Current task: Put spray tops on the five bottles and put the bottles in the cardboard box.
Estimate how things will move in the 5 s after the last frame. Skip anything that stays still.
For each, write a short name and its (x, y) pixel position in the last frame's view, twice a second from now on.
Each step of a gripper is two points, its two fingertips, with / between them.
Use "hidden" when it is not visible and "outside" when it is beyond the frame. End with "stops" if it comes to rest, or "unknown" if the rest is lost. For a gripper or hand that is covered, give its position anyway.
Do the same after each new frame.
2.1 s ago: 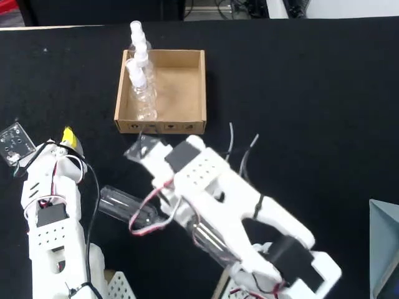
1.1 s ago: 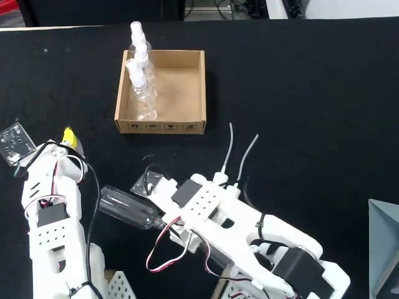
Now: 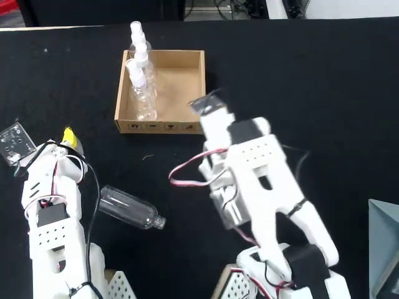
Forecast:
clear plastic bottle: (224, 194) (250, 177) (276, 161) (283, 161) (286, 164) (288, 168) (288, 169) stops
white spray top with straight tube: hidden hidden (223, 168) (223, 168) (223, 168) (223, 168) (223, 168) hidden (204, 161) (198, 155) (186, 146)
white spray top with curved tube: hidden hidden (238, 181) (238, 181) (238, 181) (238, 181) (238, 181) (236, 181) (226, 176) (213, 169) (202, 163)
left gripper: (67, 127)/(72, 132) (92, 129)/(96, 134) (117, 130)/(119, 137) (149, 144)/(150, 150) (184, 160)/(184, 166) (219, 177)/(217, 182) (235, 188)/(215, 188) (240, 190)/(212, 187) (231, 187)/(202, 179) (210, 177)/(184, 168) (187, 163)/(164, 156)
right gripper: (206, 193)/(236, 181) (234, 174)/(264, 168) (261, 155)/(292, 156) (269, 154)/(299, 157) (272, 157)/(302, 162) (275, 160)/(304, 167) (275, 161)/(304, 167) stops

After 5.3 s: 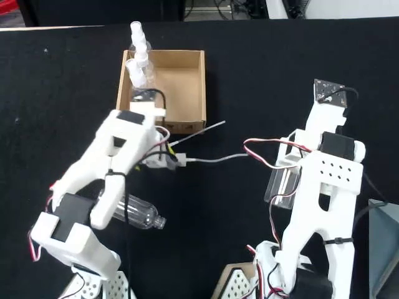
white spray top with curved tube: (196, 159) (194, 157) (194, 156) (194, 156) (194, 156) (193, 159) (191, 171) (189, 183) (186, 191) (183, 193) (179, 194)
left gripper: (173, 154)/(152, 148) (160, 146)/(134, 160) (152, 142)/(131, 163) (164, 143)/(148, 164) (168, 143)/(153, 163) (175, 147)/(158, 170) (174, 149)/(159, 171) (174, 151)/(159, 171) (173, 154)/(158, 172) (170, 156)/(155, 173) (166, 157)/(150, 173)

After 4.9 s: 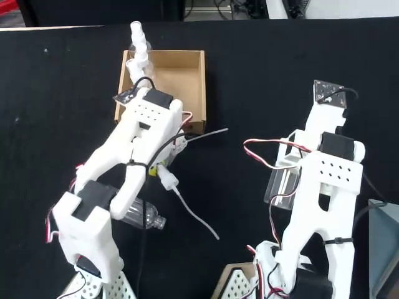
clear plastic bottle: (286, 172) (290, 161) (284, 149) (272, 136) (271, 144) (261, 149) (250, 148) (249, 145) (248, 143) (246, 144) (240, 148)
white spray top with curved tube: (181, 195) (172, 189) (168, 186) (166, 184) (166, 185) (166, 185) (165, 182) (163, 176) (161, 169) (146, 153) (136, 149)
left gripper: (168, 158)/(153, 174) (156, 154)/(141, 169) (150, 152)/(137, 164) (148, 151)/(138, 159) (146, 155)/(139, 160) (146, 155)/(139, 161) (145, 150)/(138, 157) (139, 140)/(135, 150) (134, 129)/(132, 143) (114, 119)/(112, 131) (101, 118)/(100, 131)
right gripper: (273, 164)/(302, 171) (278, 150)/(308, 157) (272, 136)/(302, 142) (257, 121)/(290, 125) (256, 129)/(290, 134) (245, 136)/(280, 139) (234, 137)/(272, 134) (233, 134)/(270, 131) (232, 132)/(268, 129) (230, 133)/(266, 129) (222, 142)/(256, 133)

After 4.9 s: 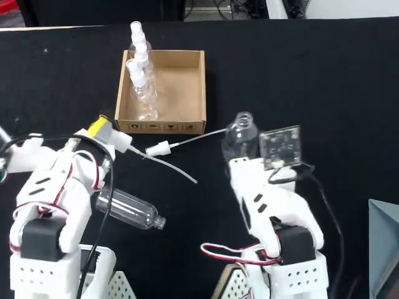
clear plastic bottle: (241, 148) (233, 151) (216, 159) (216, 163) (211, 167) (212, 167) (211, 168) (207, 170) stops
white spray top with curved tube: (137, 149) (130, 148) (130, 149) (129, 141) (126, 142) (113, 138) (116, 139) (120, 141) (125, 143) (136, 147) (144, 149)
left gripper: (104, 118)/(102, 130) (90, 120)/(90, 132) (89, 121)/(89, 133) (90, 116)/(89, 128) (82, 119)/(84, 131) (67, 120)/(69, 131) (71, 120)/(73, 131) (77, 120)/(79, 132) (83, 121)/(84, 132) (97, 123)/(97, 134) (107, 122)/(106, 133)
right gripper: (223, 141)/(258, 133) (216, 145)/(249, 132) (200, 159)/(229, 140) (200, 163)/(228, 144) (194, 170)/(222, 148) (195, 170)/(220, 148) (194, 170)/(216, 148) (191, 172)/(212, 150) stops

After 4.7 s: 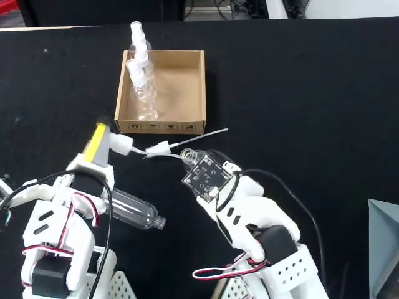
white spray top with curved tube: (141, 149) (146, 149) (150, 148) (159, 150) (169, 154) (175, 155) (182, 157) (186, 159) stops
left gripper: (103, 123)/(103, 134) (110, 122)/(109, 133) (117, 120)/(115, 131) (128, 123)/(125, 133) (142, 128)/(137, 137) (150, 130)/(143, 138) (161, 132)/(152, 138) (170, 136)/(159, 139) (176, 138)/(160, 140) (184, 135)/(159, 140) (181, 130)/(158, 139)

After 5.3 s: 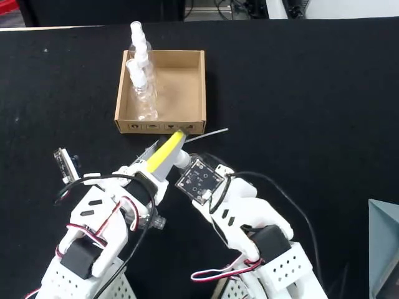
clear plastic bottle: (201, 174) (201, 174) (199, 174) (197, 171) (197, 168) stops
white spray top with curved tube: (186, 163) (185, 162) (185, 157) (186, 151) (189, 148) (186, 151) (189, 153) (194, 157) (199, 164) stops
left gripper: (183, 130)/(160, 140) (164, 120)/(142, 132) (152, 115)/(133, 127) (152, 115)/(133, 127) (154, 118)/(134, 128) (169, 129)/(148, 135) (178, 134)/(155, 138) (184, 138)/(159, 139) (189, 143)/(165, 141) (190, 145)/(167, 142) (181, 138)/(156, 140)
right gripper: (184, 176)/(204, 154) (183, 177)/(205, 154) (182, 177)/(206, 153) (180, 174)/(206, 152) (180, 169)/(206, 146) (176, 171)/(203, 147) (176, 172)/(203, 148) (177, 172)/(204, 149) (178, 173)/(203, 149) (178, 174)/(202, 149) (175, 173)/(201, 149)

